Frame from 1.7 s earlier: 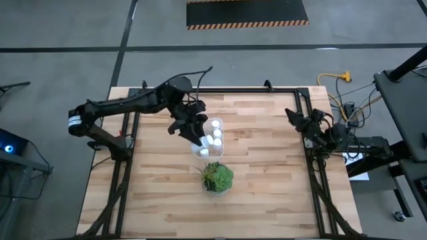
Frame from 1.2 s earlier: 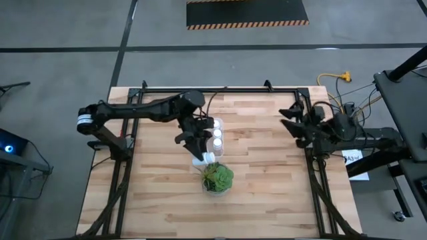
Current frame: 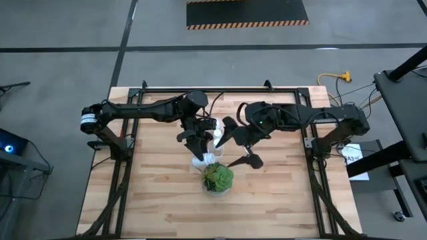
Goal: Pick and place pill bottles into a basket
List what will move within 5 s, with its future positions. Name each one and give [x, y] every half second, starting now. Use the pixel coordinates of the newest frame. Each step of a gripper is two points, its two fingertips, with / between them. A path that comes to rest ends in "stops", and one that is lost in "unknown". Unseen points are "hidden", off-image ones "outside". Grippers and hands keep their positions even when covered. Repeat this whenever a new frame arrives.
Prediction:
white pill bottle: [204, 160] [207, 157] [211, 155] [212, 154] [212, 154] [212, 155] hidden hidden hidden hidden hidden
robot's left gripper: [207, 159]/[203, 159] [212, 154]/[207, 155] [216, 152]/[211, 153] [216, 152]/[212, 153] [216, 152]/[212, 153] [217, 150]/[210, 152] [217, 126]/[208, 131] [211, 93]/[206, 103] [184, 72]/[181, 85] [192, 76]/[189, 87] [191, 76]/[188, 87]
robot's right gripper: [228, 165]/[217, 147] [221, 162]/[212, 144] [219, 161]/[211, 143] [219, 159]/[212, 145] [218, 157]/[215, 149] [219, 158]/[215, 151] [218, 156]/[216, 149] [216, 144]/[216, 138] [211, 129]/[212, 123] [209, 127]/[210, 121] [205, 126]/[206, 120]

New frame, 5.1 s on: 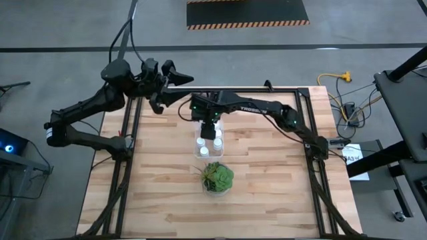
robot's left gripper: [191, 76]/[188, 87] [191, 76]/[188, 87] [191, 76]/[189, 87] [191, 76]/[189, 87] [184, 74]/[180, 86] [186, 74]/[183, 87] [175, 74]/[174, 89] [170, 84]/[169, 100] [151, 91]/[151, 104] [128, 92]/[127, 105] [134, 98]/[134, 111]
robot's right gripper: [204, 127]/[205, 121] [201, 129]/[201, 123] [202, 129]/[203, 123] [201, 130]/[203, 120] [197, 128]/[199, 118] [200, 131]/[199, 117] [208, 122]/[207, 108] [214, 121]/[213, 106] [249, 105]/[247, 87] [324, 83]/[321, 64] [343, 99]/[337, 83]

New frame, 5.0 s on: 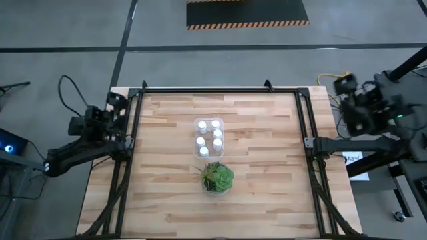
robot's left gripper: [134, 98]/[134, 111] [147, 109]/[146, 120] [150, 111]/[149, 122] [155, 114]/[154, 125] [169, 131]/[168, 141] stops
robot's right gripper: [343, 99]/[337, 83] [303, 120]/[299, 107] [305, 121]/[301, 109] [305, 127]/[302, 114] [270, 138]/[270, 128] [267, 142]/[267, 133] stops

